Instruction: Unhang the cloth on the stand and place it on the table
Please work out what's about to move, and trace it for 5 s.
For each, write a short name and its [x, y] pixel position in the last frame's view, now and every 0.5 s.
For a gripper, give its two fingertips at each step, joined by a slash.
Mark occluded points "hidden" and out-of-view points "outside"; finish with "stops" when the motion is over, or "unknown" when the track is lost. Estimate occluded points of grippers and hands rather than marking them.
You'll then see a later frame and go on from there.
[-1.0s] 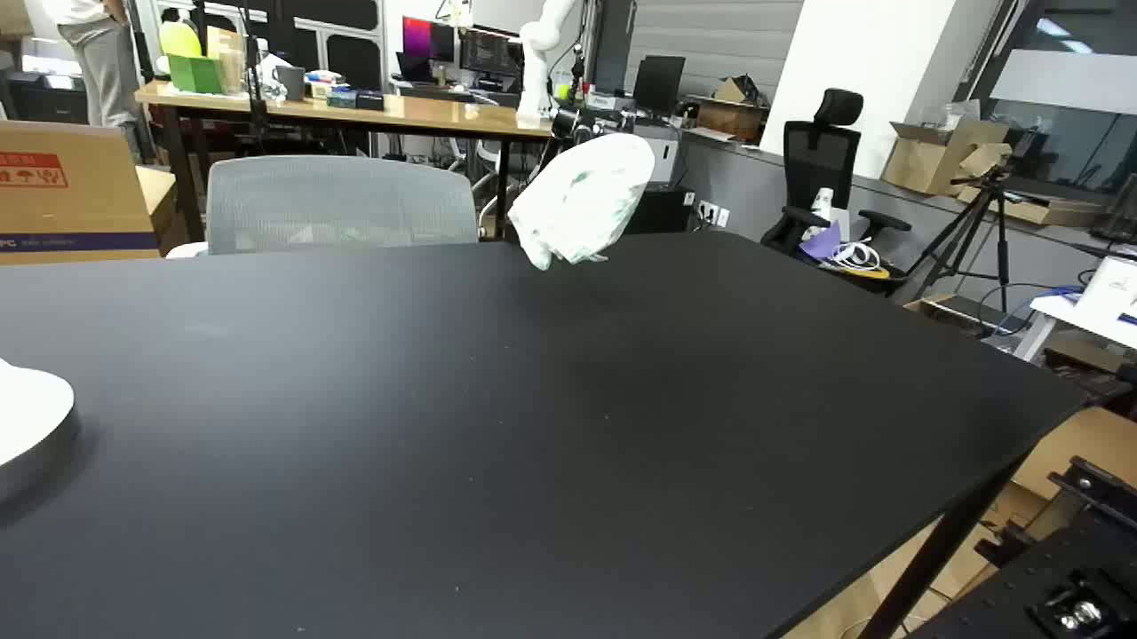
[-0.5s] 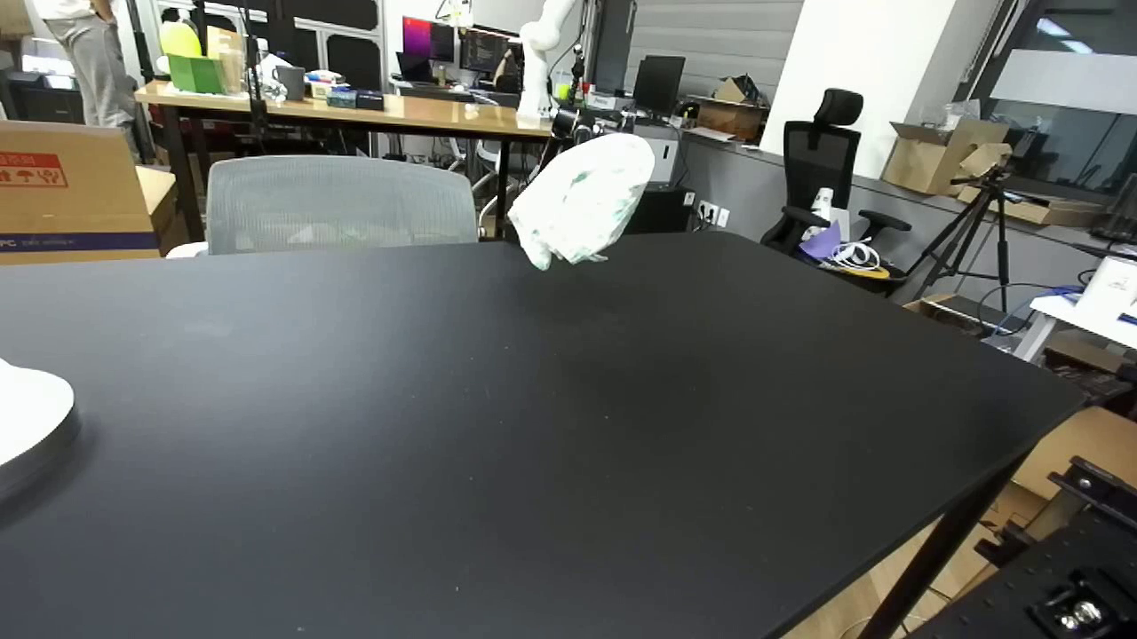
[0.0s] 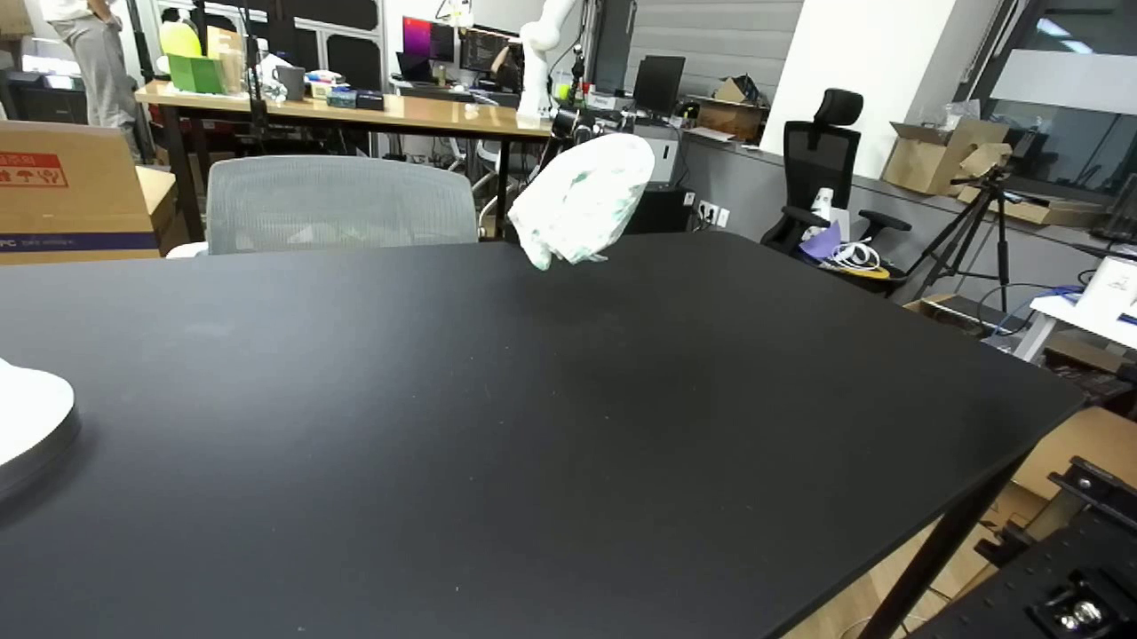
black two-finger gripper: outside outside [741, 14]/[807, 18] [670, 65]/[736, 70] [630, 94]/[692, 104] [621, 119]/[679, 130] [636, 142]/[671, 151] [647, 150]/[664, 156] [649, 146]/[658, 149] [657, 132]/[666, 135] [685, 131]/[694, 133]

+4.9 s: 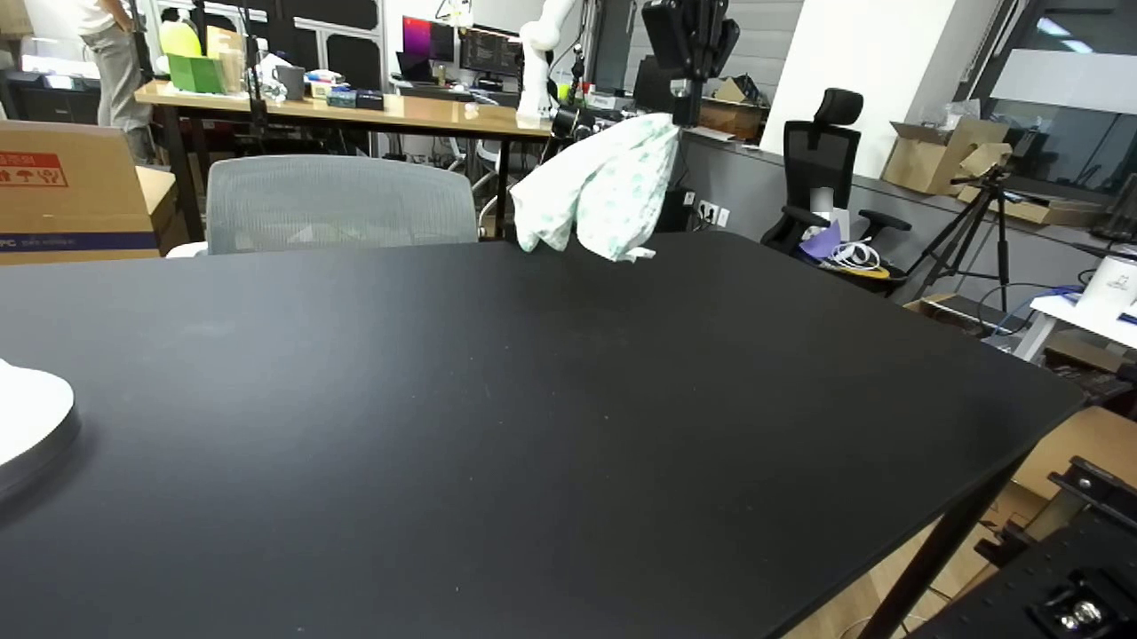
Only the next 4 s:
white cloth with green pattern: [600, 186] [610, 214] [620, 241] [652, 303] [683, 365] [684, 367] [680, 360] [677, 354] [685, 365]
black two-finger gripper: [680, 122]/[689, 124] [699, 156]/[709, 158] [718, 190]/[728, 192] [733, 230]/[743, 232] [748, 270]/[758, 272] [732, 274]/[752, 274] [712, 273]/[743, 270] [692, 268]/[735, 263] [679, 215]/[748, 211]

